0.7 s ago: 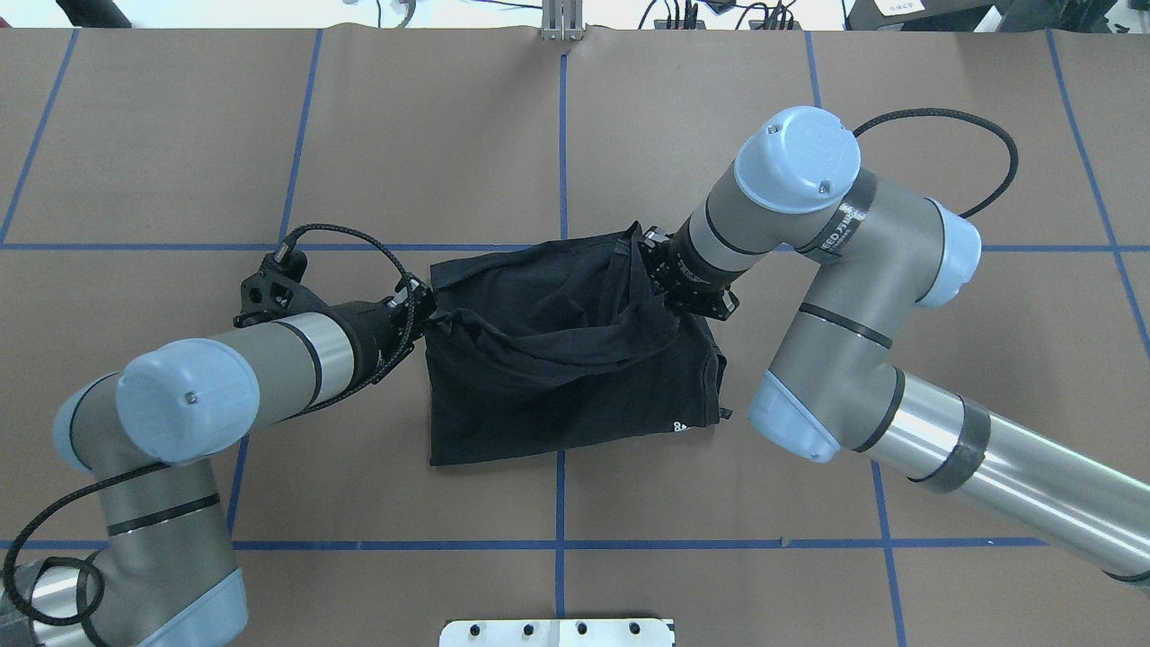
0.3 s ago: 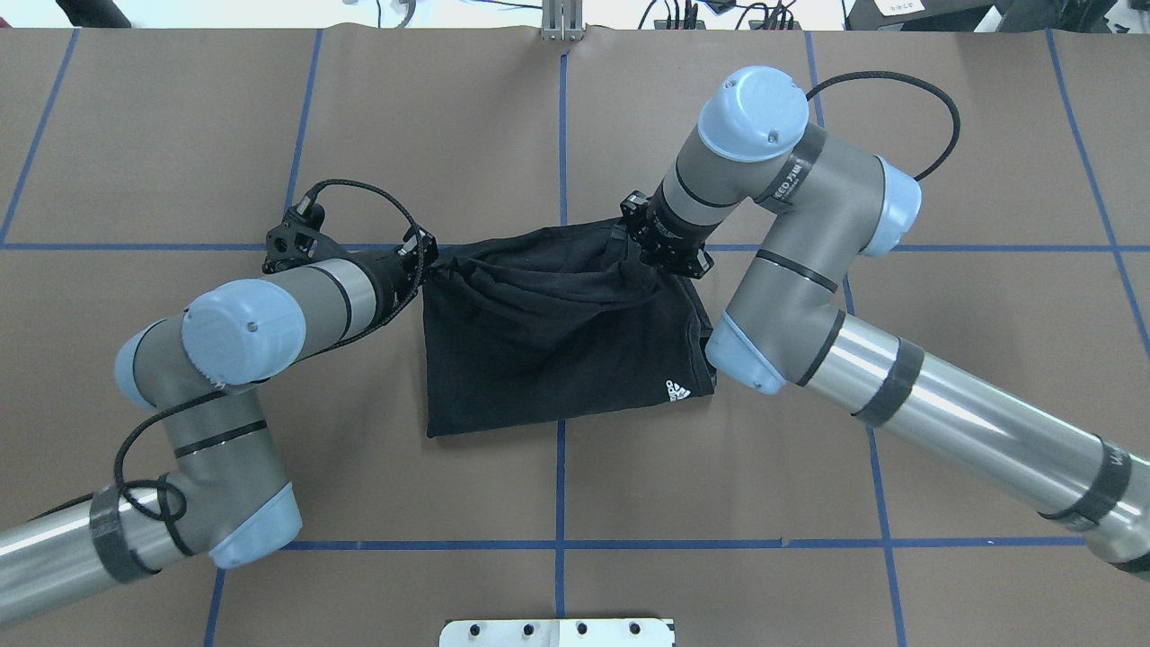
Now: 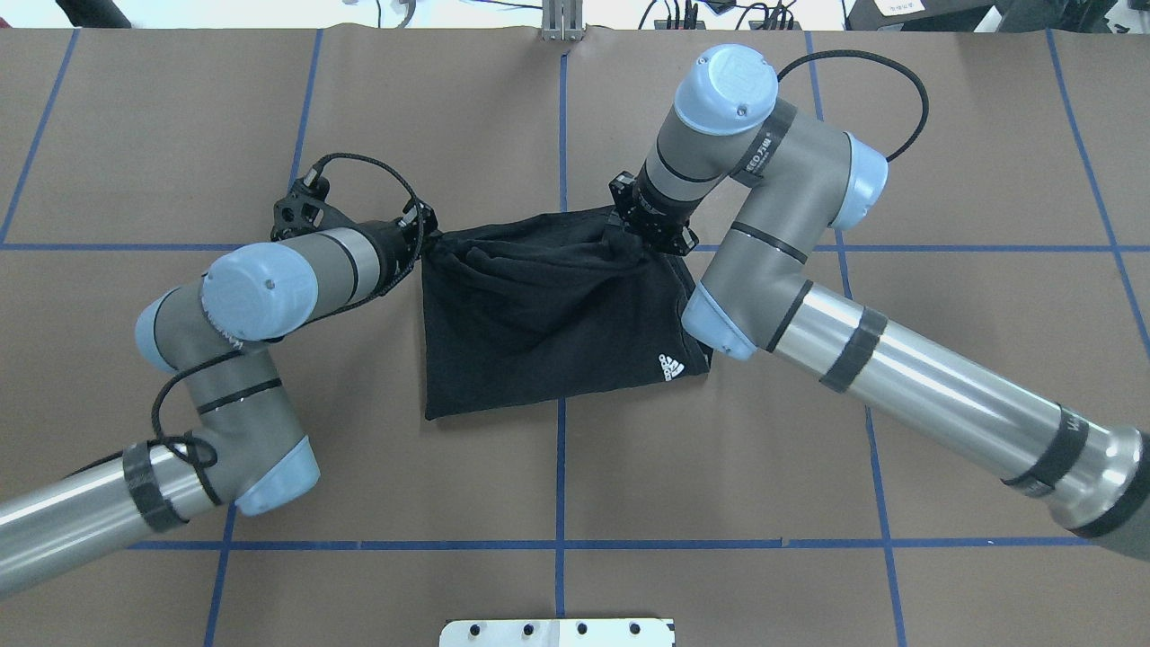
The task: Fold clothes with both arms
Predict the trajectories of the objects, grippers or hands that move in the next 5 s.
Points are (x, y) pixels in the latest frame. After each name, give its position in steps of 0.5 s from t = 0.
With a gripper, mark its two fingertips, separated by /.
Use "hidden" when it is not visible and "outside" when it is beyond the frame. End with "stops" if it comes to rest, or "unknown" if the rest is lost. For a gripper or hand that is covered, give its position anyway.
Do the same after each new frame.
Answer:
robot's left gripper: (420, 224)/(429, 210) (371, 189)/(405, 142) (357, 178)/(397, 133) (260, 161)/(311, 127) (202, 152)/(257, 121) (196, 150)/(251, 119) (195, 149)/(250, 118) (193, 149)/(247, 118) (146, 162)/(207, 147) (8, 182)/(71, 199) outside
robot's right gripper: (638, 231)/(640, 232) (644, 156)/(678, 182) (648, 146)/(701, 186) (618, 243)/(662, 269) (601, 275)/(602, 275) (573, 242)/(573, 242) (592, 186)/(592, 186) (623, 127)/(623, 127) (725, 135)/(725, 135) (881, 192)/(908, 197) (1046, 229)/(1121, 230)

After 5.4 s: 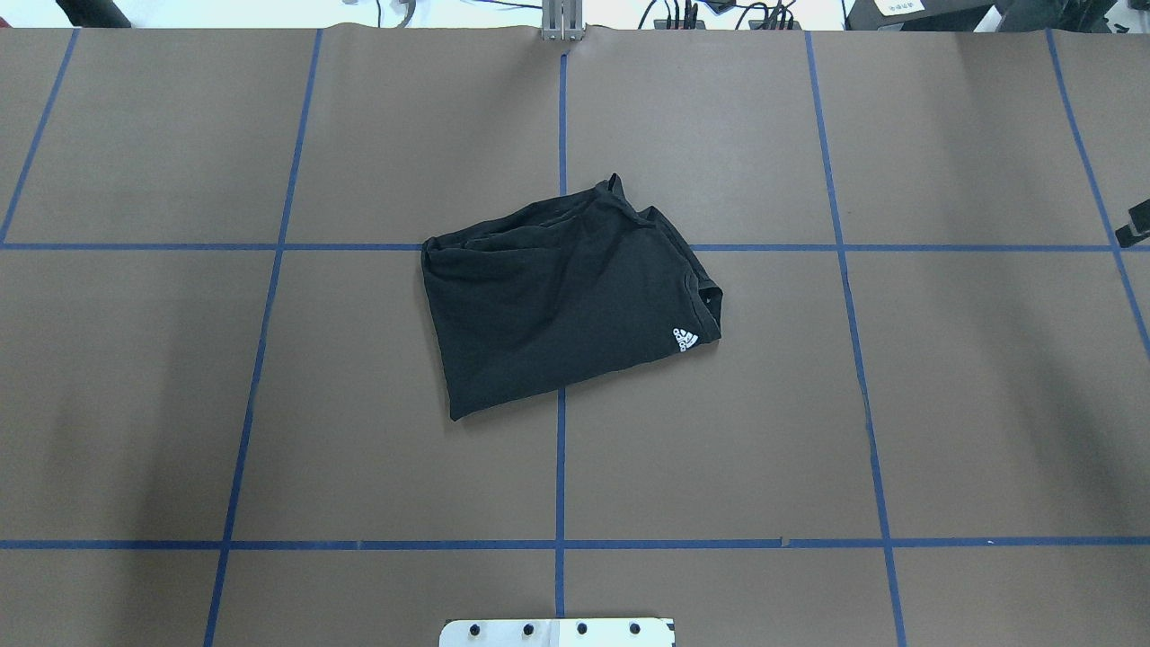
robot's right gripper: (1148, 244)/outside outside outside outside outside outside stops

